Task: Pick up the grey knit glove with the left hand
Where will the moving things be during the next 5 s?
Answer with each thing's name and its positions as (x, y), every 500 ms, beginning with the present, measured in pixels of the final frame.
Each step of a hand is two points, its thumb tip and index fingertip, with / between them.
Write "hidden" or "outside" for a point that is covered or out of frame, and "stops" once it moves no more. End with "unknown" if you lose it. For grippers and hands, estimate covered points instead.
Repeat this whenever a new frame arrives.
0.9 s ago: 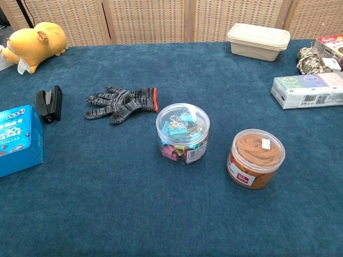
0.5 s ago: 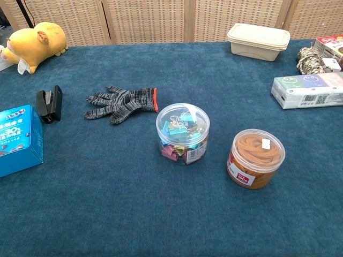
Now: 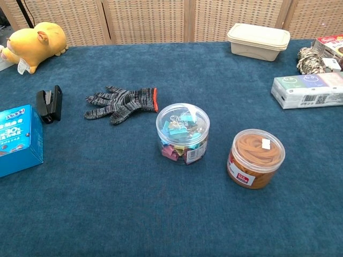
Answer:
grey knit glove with orange cuff: (123, 103) (123, 103) (123, 103) (123, 103) (123, 103) (121, 102) (114, 102) (115, 84) (131, 53) (153, 37) (172, 32)
left robot hand: outside (51, 121)/(85, 63) (80, 119)/(110, 71) (104, 123)/(131, 80) (111, 120)/(135, 86) (110, 116)/(130, 90) (107, 110)/(123, 89) (109, 92)/(123, 70) (125, 63)/(142, 35) (146, 49)/(166, 16) (163, 43)/(184, 10)
right robot hand: outside outside outside outside outside outside outside outside (342, 114)/(299, 40) (337, 120)/(293, 44) (320, 127)/(278, 44)

